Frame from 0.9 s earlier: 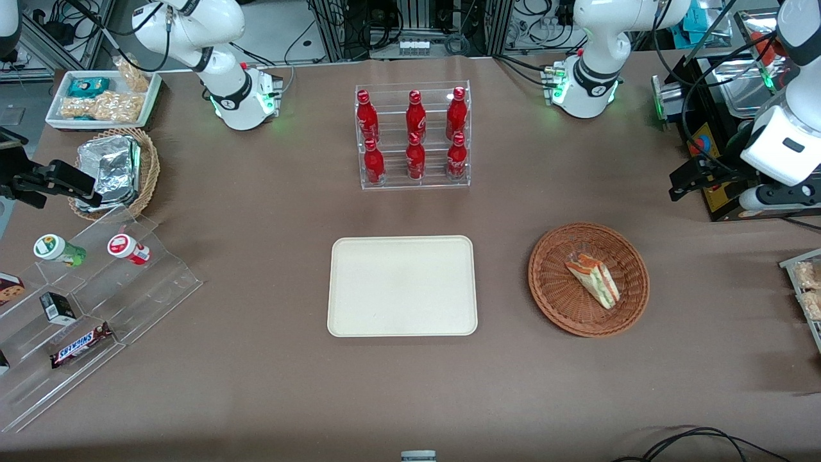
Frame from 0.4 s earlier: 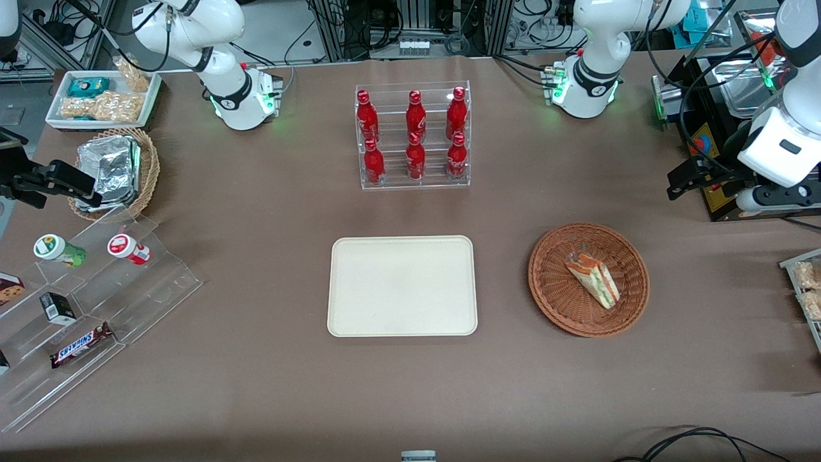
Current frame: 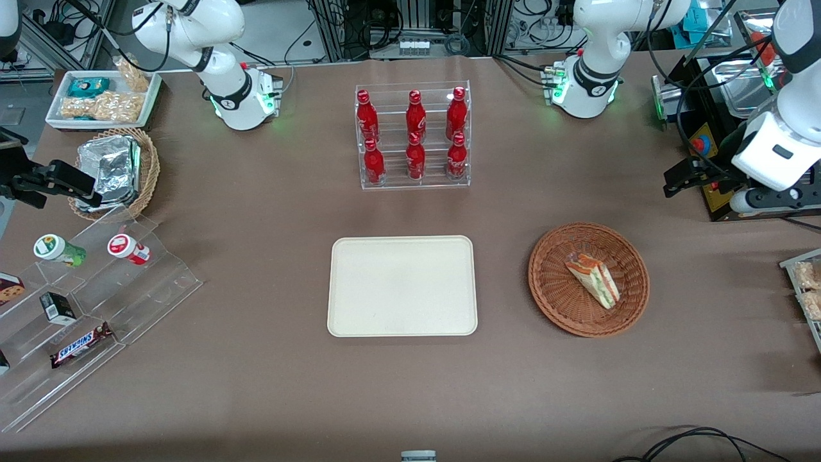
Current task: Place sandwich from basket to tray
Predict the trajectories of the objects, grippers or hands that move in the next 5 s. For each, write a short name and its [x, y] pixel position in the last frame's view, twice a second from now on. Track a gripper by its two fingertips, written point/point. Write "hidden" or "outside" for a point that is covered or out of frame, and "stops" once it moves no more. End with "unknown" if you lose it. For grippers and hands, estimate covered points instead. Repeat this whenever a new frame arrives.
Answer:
wedge sandwich: [593, 280] [593, 280] [593, 280] [593, 280] [596, 270] [586, 269] [508, 293] [437, 289] [414, 291] [403, 292] [400, 291]
gripper: [668, 193]/[717, 189] [641, 207]/[684, 203] [601, 255]/[634, 240] [592, 282]/[610, 254] [588, 274]/[599, 259] [592, 262]/[597, 257] [511, 278]/[517, 276] [435, 272]/[440, 272] [407, 271]/[413, 271] [399, 276]/[407, 276] [383, 273]/[416, 271]

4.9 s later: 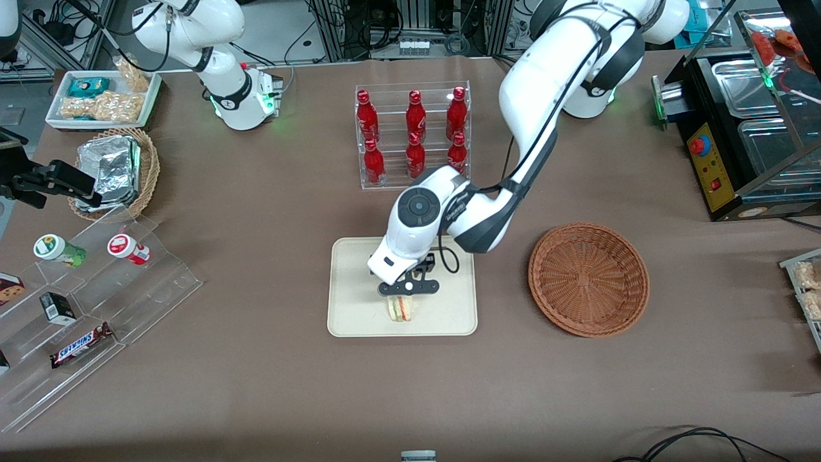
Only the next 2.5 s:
gripper: [384, 275]/[414, 274] [420, 248]/[463, 241] [505, 254]/[546, 237] [599, 241]/[643, 224] [643, 208]/[691, 196] [685, 188]/[736, 183]

